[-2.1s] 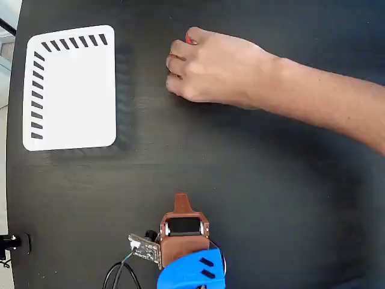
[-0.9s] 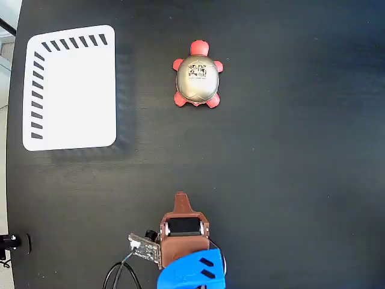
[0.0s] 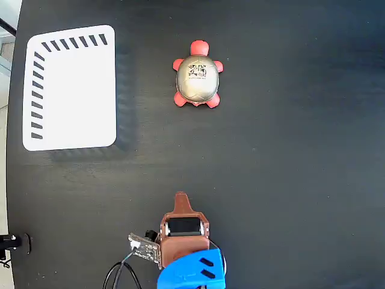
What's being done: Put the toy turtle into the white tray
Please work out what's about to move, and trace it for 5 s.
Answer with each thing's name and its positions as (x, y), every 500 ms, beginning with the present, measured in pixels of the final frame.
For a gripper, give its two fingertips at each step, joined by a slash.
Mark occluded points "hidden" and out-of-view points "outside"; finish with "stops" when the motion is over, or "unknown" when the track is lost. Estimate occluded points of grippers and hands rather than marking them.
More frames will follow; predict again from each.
brown robot gripper: (181, 193)/(181, 196) (181, 193)/(181, 196) (182, 188)/(182, 192) (182, 181)/(182, 185) (183, 174)/(183, 178) (188, 119)/(188, 124) (196, 102)/(192, 107) (199, 92)/(189, 98) (207, 82)/(179, 91) (221, 77)/(177, 86) (221, 82)/(171, 86)

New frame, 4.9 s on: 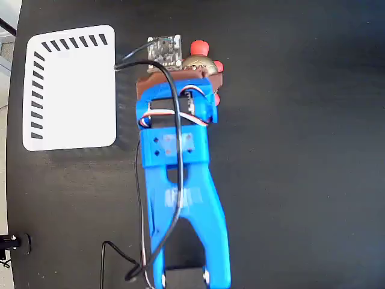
red toy turtle with gold shell: (197, 75) (198, 75) (200, 74) (200, 74) (198, 73) (195, 70) (192, 67) (175, 60) (98, 59) (63, 80) (72, 84)
brown robot gripper: (221, 80)/(171, 85) (225, 87)/(173, 88) (231, 84)/(180, 85) (229, 81)/(180, 84) (225, 80)/(178, 83) (220, 73)/(176, 82) (215, 67)/(173, 80) (195, 54)/(158, 77) (111, 43)/(92, 81) (67, 59)/(62, 100) (74, 61)/(68, 102)

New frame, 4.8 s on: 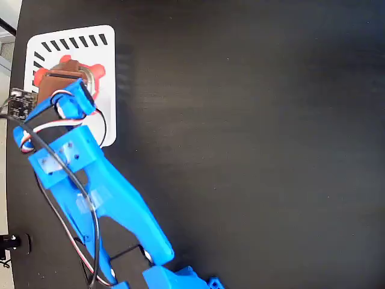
red toy turtle with gold shell: (70, 83) (73, 86) (73, 77) (75, 83) (78, 110) stops
brown robot gripper: (73, 61)/(67, 102) (75, 63)/(69, 103) (77, 53)/(69, 104) (78, 49)/(69, 104) (82, 65)/(74, 110) (105, 99)/(101, 129) (128, 133)/(127, 148) (154, 167)/(155, 172) (175, 190)/(175, 194) (176, 195)/(176, 198) (176, 194)/(176, 198)

